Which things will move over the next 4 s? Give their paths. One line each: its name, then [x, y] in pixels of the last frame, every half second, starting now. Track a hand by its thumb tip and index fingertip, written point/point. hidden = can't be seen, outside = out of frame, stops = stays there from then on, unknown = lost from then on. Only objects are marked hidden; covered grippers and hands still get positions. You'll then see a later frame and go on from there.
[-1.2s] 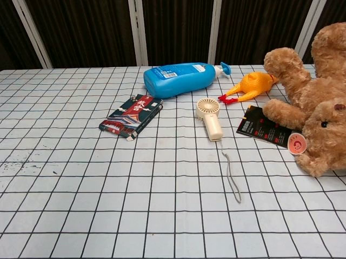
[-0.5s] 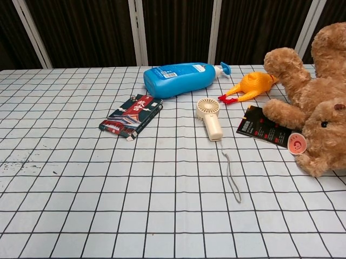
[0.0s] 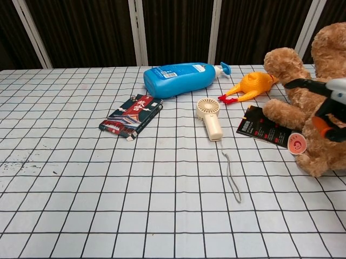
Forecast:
robot hand: [315, 119]/[285, 86] [261, 130]/[238, 104] [232, 136]/[214, 113] [226, 135]/[209, 113] [227, 135]/[211, 114] [228, 137]/[211, 114] [227, 138]/[211, 115] [227, 136]/[210, 115] [257, 99]/[234, 69]

